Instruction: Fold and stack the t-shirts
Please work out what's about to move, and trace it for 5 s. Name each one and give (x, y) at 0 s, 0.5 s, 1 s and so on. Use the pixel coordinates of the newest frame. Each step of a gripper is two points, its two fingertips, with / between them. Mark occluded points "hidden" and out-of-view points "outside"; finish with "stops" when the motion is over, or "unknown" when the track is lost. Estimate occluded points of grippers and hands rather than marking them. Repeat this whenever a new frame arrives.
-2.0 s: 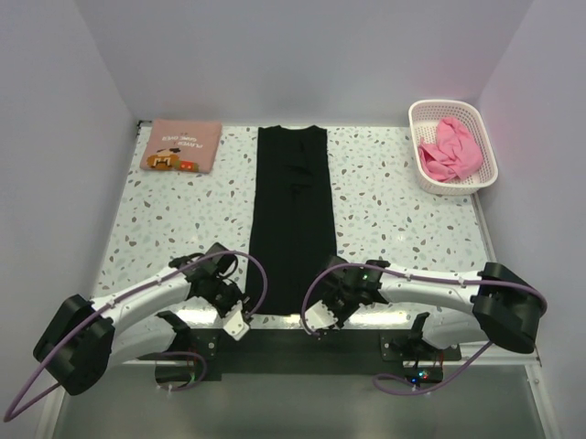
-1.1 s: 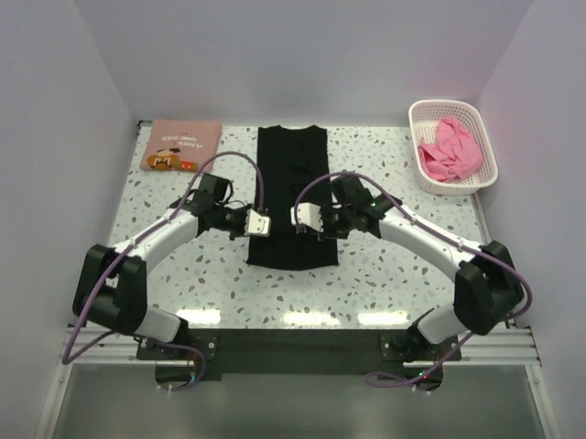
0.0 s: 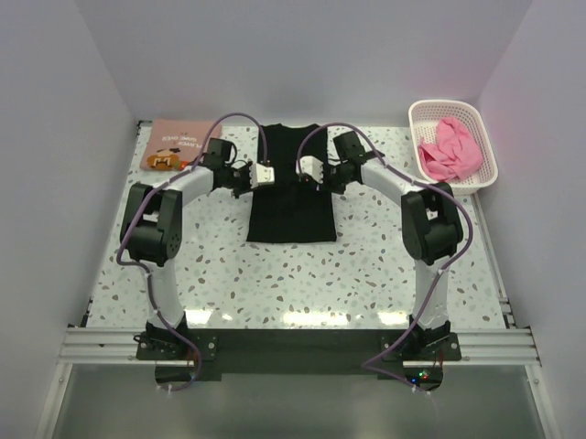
black t-shirt: (292, 186) (291, 182) (291, 182) (291, 182) (291, 182) (291, 182) (291, 182) (291, 182) (292, 177) (289, 198) (296, 219)
robot's left gripper: (261, 189)/(261, 189) (259, 188)/(259, 188) (237, 175)/(240, 184) (243, 221)/(243, 232) (249, 230)/(248, 242) (250, 231)/(248, 243) (251, 227)/(249, 240) (256, 230)/(254, 241) (256, 226)/(256, 226) (257, 234)/(257, 234) (255, 251)/(255, 251)
robot's right gripper: (323, 190)/(323, 190) (323, 187)/(323, 186) (329, 190)/(331, 175) (324, 246)/(322, 235) (325, 245)/(324, 236) (324, 238)/(322, 226) (325, 244)/(324, 235) (324, 237)/(324, 236) (326, 224)/(326, 224) (330, 228)/(330, 227) (337, 242)/(337, 242)

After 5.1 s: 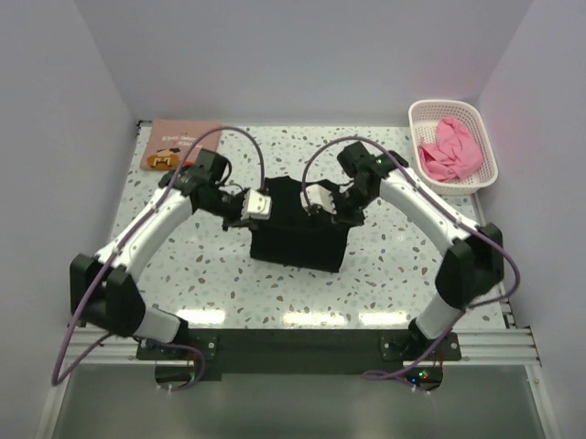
black t-shirt: (299, 225) (295, 216) (285, 266) (282, 275) (282, 275) (282, 275) (283, 273) (284, 267) stops
robot's left gripper: (259, 227)/(259, 227) (265, 198)/(265, 198) (251, 250)/(251, 250) (262, 239)/(261, 249) (285, 247)/(283, 259) (286, 254)/(284, 262) (288, 244)/(288, 244) (291, 223)/(291, 223) (289, 219)/(289, 227) (267, 199)/(268, 211) (257, 208)/(258, 218)
robot's right gripper: (337, 230)/(337, 230) (331, 206)/(331, 206) (325, 255)/(324, 254) (305, 230)/(307, 225) (291, 242)/(293, 242) (289, 245)/(292, 245) (289, 247)/(292, 247) (291, 249)/(293, 249) (295, 245)/(299, 243) (308, 217)/(316, 209) (330, 232)/(338, 224)

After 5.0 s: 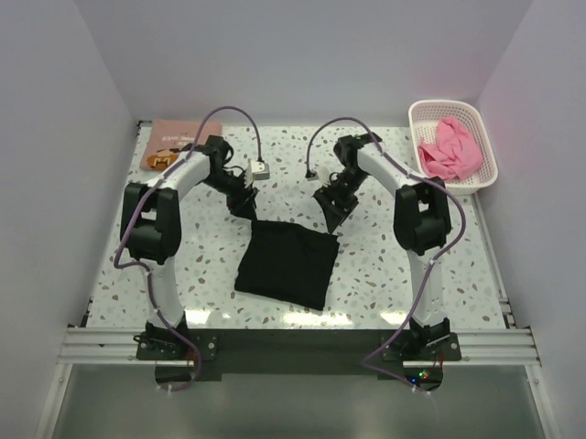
black t-shirt: (287, 265) (287, 265) (289, 261) (292, 248) (293, 236) (294, 234) (294, 234) (300, 227) (305, 224) stops
robot's left gripper: (257, 208)/(258, 218) (256, 218)/(256, 227) (253, 218)/(253, 218) (257, 208)/(257, 208) (255, 195)/(258, 198) (254, 185)/(263, 205) (273, 256)/(278, 253) (258, 251)/(262, 248) (204, 160)/(227, 177) (184, 201)/(205, 197) (188, 219)/(208, 214)
robot's right gripper: (330, 232)/(338, 224) (334, 241)/(336, 239) (343, 236)/(343, 236) (343, 228)/(343, 228) (338, 210)/(343, 207) (311, 214)/(325, 208) (302, 263)/(313, 271) (313, 252)/(322, 261) (308, 225)/(321, 210) (269, 252)/(274, 235) (265, 257)/(266, 252)

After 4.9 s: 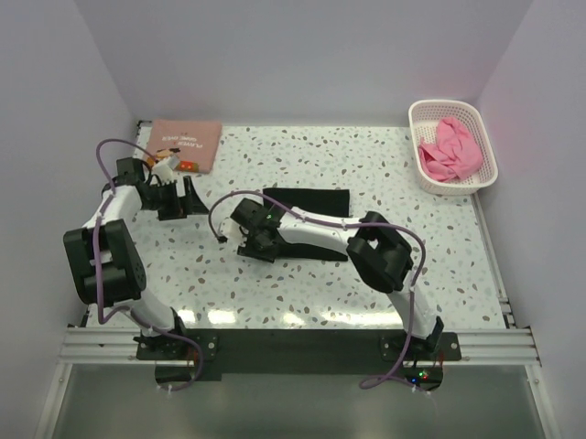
black t-shirt: (305, 224) (305, 224) (306, 225) (300, 228) (294, 225) (259, 172) (236, 156) (213, 141) (206, 136) (202, 133) (194, 131)
robot's left gripper: (187, 216)/(208, 211) (204, 232)/(221, 223) (247, 227)/(257, 213) (268, 224)/(275, 208) (277, 202)/(277, 201) (250, 144)/(251, 144) (220, 113)/(221, 113) (210, 110)/(211, 111) (204, 105)/(205, 106) (201, 102)/(202, 103) (186, 100)/(188, 100)
robot's right gripper: (266, 260)/(268, 251) (266, 253)/(266, 252) (269, 236)/(269, 236) (263, 233)/(263, 233) (260, 231)/(262, 226) (303, 205)/(322, 183) (313, 210)/(331, 186) stops

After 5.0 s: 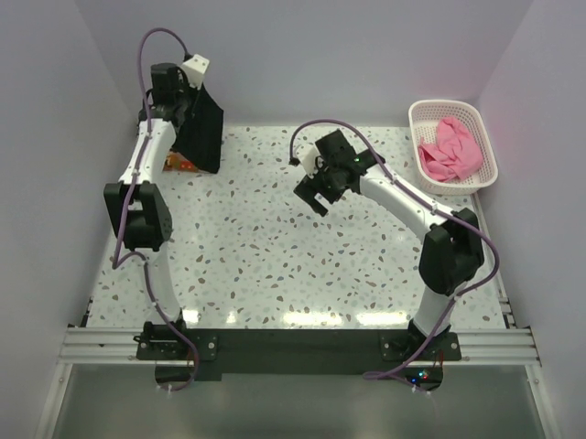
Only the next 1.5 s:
black t-shirt: (194, 131) (184, 141) (179, 144) (179, 144)
robot's left gripper: (186, 100)/(188, 100) (162, 105)/(176, 112) (133, 92)/(164, 101) (209, 142)/(236, 158)
robot's right gripper: (315, 210)/(333, 186) (314, 211)/(331, 187) (325, 196)/(345, 175) (351, 167)/(379, 158)

